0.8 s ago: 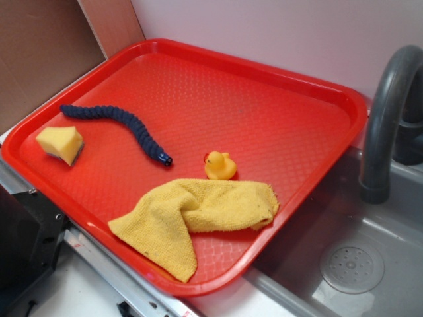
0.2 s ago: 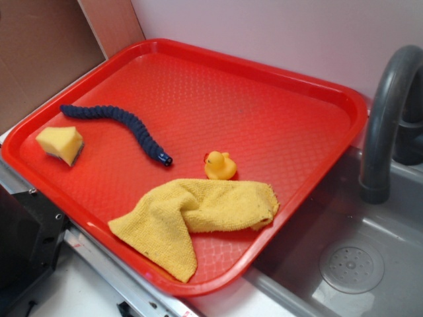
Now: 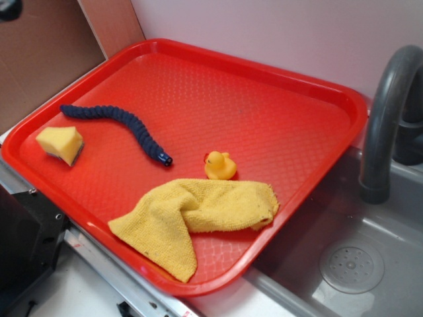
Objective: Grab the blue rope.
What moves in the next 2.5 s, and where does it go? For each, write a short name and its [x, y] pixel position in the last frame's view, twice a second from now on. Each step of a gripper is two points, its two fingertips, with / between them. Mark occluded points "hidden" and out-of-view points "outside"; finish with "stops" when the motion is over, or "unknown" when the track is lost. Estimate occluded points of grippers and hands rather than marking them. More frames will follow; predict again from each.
robot's right gripper: outside/[17, 11] [34, 49]/[88, 22] [90, 94]/[135, 66] [122, 128]/[165, 106] [137, 137]/[175, 119] [146, 135]/[166, 125]

